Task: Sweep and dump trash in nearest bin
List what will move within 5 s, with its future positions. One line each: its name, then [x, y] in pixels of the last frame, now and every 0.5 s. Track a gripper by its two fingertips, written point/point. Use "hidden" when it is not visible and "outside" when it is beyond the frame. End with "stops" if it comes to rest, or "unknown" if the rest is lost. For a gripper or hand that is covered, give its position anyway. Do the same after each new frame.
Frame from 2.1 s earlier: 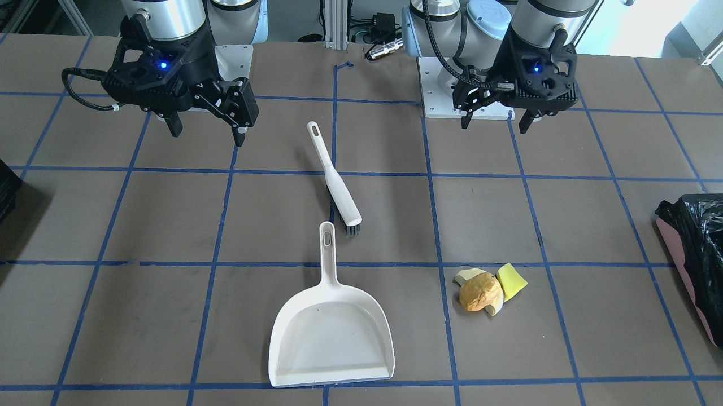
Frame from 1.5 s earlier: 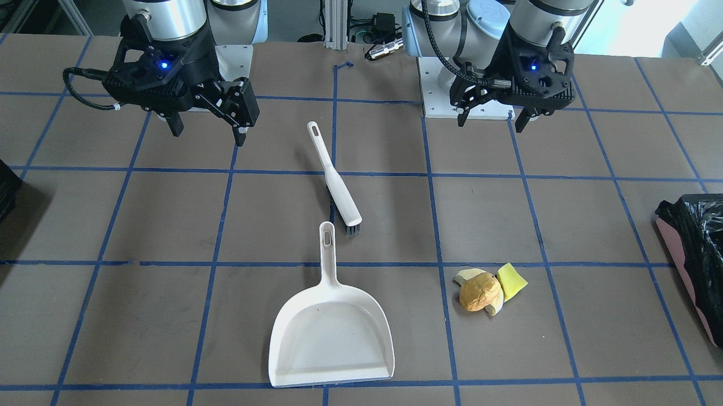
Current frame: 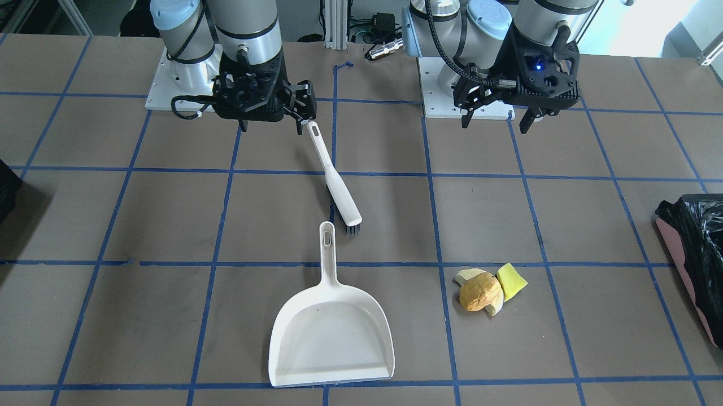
white hand brush: [336, 180] [336, 180] [336, 180] [336, 180] hidden hidden hidden hidden hidden hidden [325, 194]
white dustpan: [331, 320] [331, 320] [331, 320] [331, 320] [331, 320] [331, 320] [331, 320] [326, 320] [354, 325] [430, 338] [496, 341]
robot's left gripper: [518, 132]/[466, 127] [531, 148]/[475, 144] [492, 203]/[437, 200] [416, 258]/[364, 256] [368, 271]/[320, 271] [342, 263]/[297, 263] [345, 253]/[302, 250] [338, 250]/[310, 249] [335, 251]/[319, 249] [389, 265]/[371, 263] [546, 254]/[527, 248]
robot's right gripper: [298, 131]/[247, 128] [332, 130]/[289, 133] [338, 134]/[301, 139] [330, 139]/[302, 144] [323, 142]/[311, 144] [324, 141]/[313, 142] [327, 138]/[317, 137] [330, 139]/[320, 137] [333, 140]/[322, 138] [338, 145]/[328, 141] [362, 163]/[353, 157]

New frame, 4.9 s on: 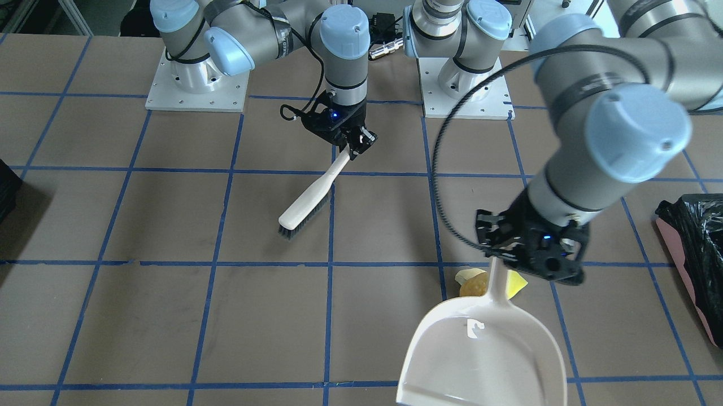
white hand brush: [316, 189] [348, 208] [379, 226] [408, 241] [427, 246] [447, 250] [457, 243] [468, 236] [476, 240] [495, 253] [518, 264]
white dustpan: [485, 347] [529, 324] [572, 301] [605, 285] [595, 292] [586, 300] [585, 301] [584, 302] stops
golden bread roll: [479, 292] [479, 292] [479, 292] [479, 292] [479, 292] [479, 292] [479, 292] [479, 292] [482, 296] [490, 311] [500, 325]
pale curved food slice: [481, 289] [481, 289] [481, 289] [481, 289] [481, 289] [481, 289] [481, 289] [481, 289] [487, 292] [501, 316] [515, 342]
yellow sponge piece: [511, 281] [511, 281] [511, 281] [511, 281] [511, 281] [511, 281] [510, 281] [510, 281] [512, 282] [523, 291] [540, 298]
robot's left gripper: [501, 259]/[482, 254] [649, 239]/[631, 229] [704, 247]/[690, 234] [679, 259]/[670, 245] [671, 275]/[664, 260] [662, 292]/[656, 277] [658, 297]/[651, 282] [656, 298]/[650, 284] stops
robot's right gripper: [352, 157]/[343, 152] [392, 176]/[382, 170] [424, 197]/[414, 190] [443, 207]/[433, 200] [464, 217]/[455, 210] [485, 227]/[477, 219] [493, 218]/[486, 210] [503, 205]/[495, 198] [509, 201]/[499, 196] [512, 211]/[501, 207] [519, 209]/[507, 208]

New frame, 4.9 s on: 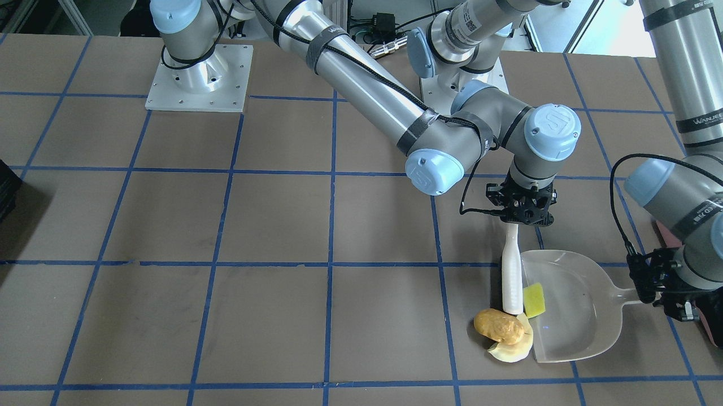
white hand brush: [513, 265] [533, 262] [534, 266] [500, 284] [471, 301] [494, 298] [517, 296] [540, 292] [524, 279] [463, 272] [402, 246]
golden bread roll: [498, 326] [505, 321] [509, 318] [509, 318] [512, 318] [532, 314] [552, 310] [573, 306] [580, 304] [575, 306] [589, 301]
pale curved food slice: [514, 342] [517, 342] [520, 343] [520, 343] [522, 343] [541, 341] [559, 339] [577, 337] [574, 336] [572, 337] [589, 334]
yellow sponge piece: [533, 299] [558, 294] [575, 291] [576, 290] [577, 289] [578, 287] [578, 285] [579, 283] [583, 282] [581, 283] [592, 279]
robot's right gripper: [516, 212]/[504, 210] [523, 201]/[512, 204] [531, 202]/[519, 204] [528, 228]/[515, 225] [509, 256]/[498, 248] [509, 257]/[497, 250] [504, 240]/[491, 238] [509, 228]/[498, 232] [511, 221]/[500, 225] [471, 219]/[458, 219] [400, 177]/[387, 176]

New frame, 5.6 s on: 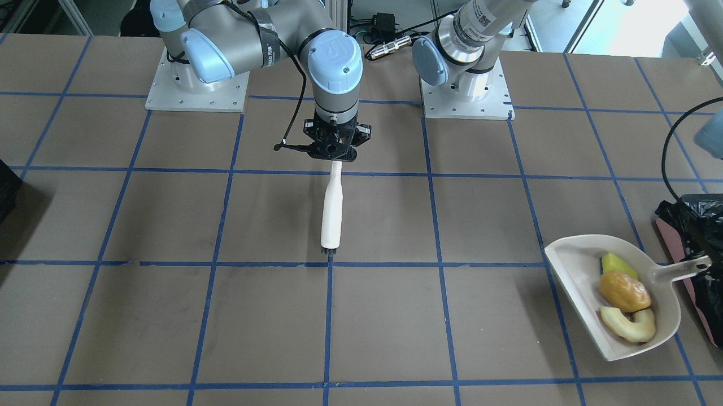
white dustpan: [621, 294] [658, 270] [694, 245] [722, 226] hidden hidden hidden hidden hidden hidden hidden
golden bread roll: [624, 290] hidden hidden hidden hidden hidden hidden [721, 245] stops
robot's left gripper: [694, 277]/[683, 263] outside outside outside outside outside outside outside outside outside outside
robot's right gripper: [343, 148]/[332, 147] [340, 143]/[329, 142] [341, 145]/[330, 145] [339, 148]/[329, 147] [339, 150]/[328, 149] [345, 150]/[321, 149] [346, 151]/[320, 151] [347, 163]/[311, 162] [308, 150]/[257, 149] [251, 115]/[191, 114] [229, 124]/[169, 121]

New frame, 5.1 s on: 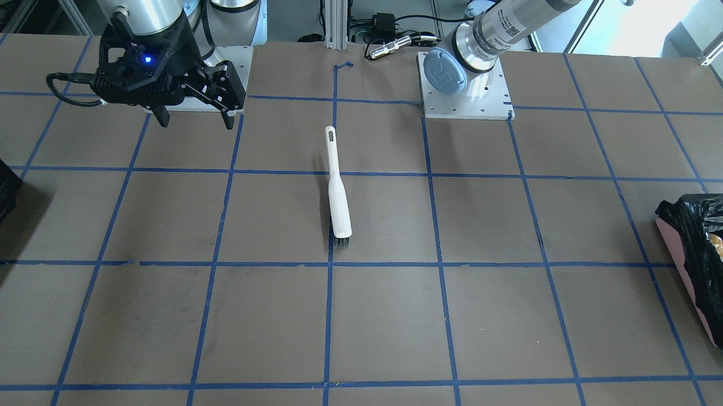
white dustpan: hidden [722, 265] [692, 289] [641, 327] [515, 328] [451, 322] [401, 314] [353, 307] [343, 309] [333, 311] [328, 312]
robot's left gripper: outside outside outside [695, 252]/[669, 243] [534, 247]/[514, 241] [455, 235]/[437, 232] [403, 232]/[387, 229] [376, 231]/[360, 228] [364, 234]/[348, 232] [351, 241]/[336, 239] [346, 242]/[331, 241]
robot's right gripper: [229, 125]/[169, 122] [230, 130]/[171, 127] [228, 135]/[168, 132] [226, 140]/[165, 137] [226, 143]/[164, 141] [227, 143]/[165, 141] [226, 146]/[165, 144] [227, 147]/[165, 145] [227, 152]/[165, 149] stops

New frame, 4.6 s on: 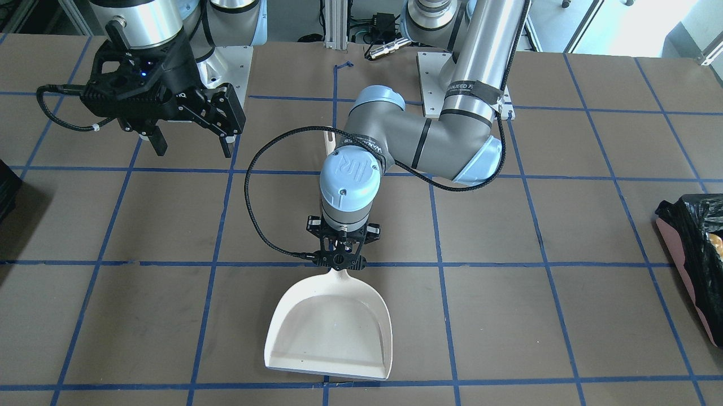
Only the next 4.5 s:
robot's left gripper: [349, 241]/[334, 240] [346, 242]/[331, 241] [341, 243]/[326, 241] [339, 246]/[324, 245] [334, 244]/[317, 243] [352, 241]/[309, 237] [388, 243]/[345, 238] [451, 231]/[402, 229] [539, 203]/[483, 198] [576, 159]/[520, 155]

